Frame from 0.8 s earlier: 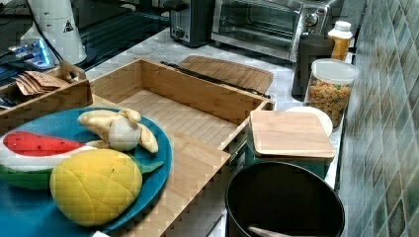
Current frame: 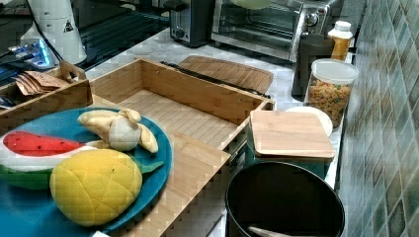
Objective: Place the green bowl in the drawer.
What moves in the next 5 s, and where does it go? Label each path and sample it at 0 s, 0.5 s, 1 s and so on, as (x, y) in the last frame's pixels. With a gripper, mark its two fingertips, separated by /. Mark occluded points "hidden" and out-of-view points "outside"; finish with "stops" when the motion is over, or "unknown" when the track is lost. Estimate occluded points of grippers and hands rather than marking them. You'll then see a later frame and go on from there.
green bowl: (251, 0) (239, 9) (222, 23) (197, 43) (191, 56) (189, 71) (176, 93) (168, 105) (163, 113) (161, 117) (161, 117)
black robot gripper: outside outside (202, 14)/(205, 12) (175, 35)/(179, 34) (170, 50)/(174, 49) (167, 67)/(171, 66) (155, 93)/(159, 92) (148, 105)/(153, 106) (144, 110)/(151, 114) (131, 104)/(154, 119) (128, 101)/(156, 120)

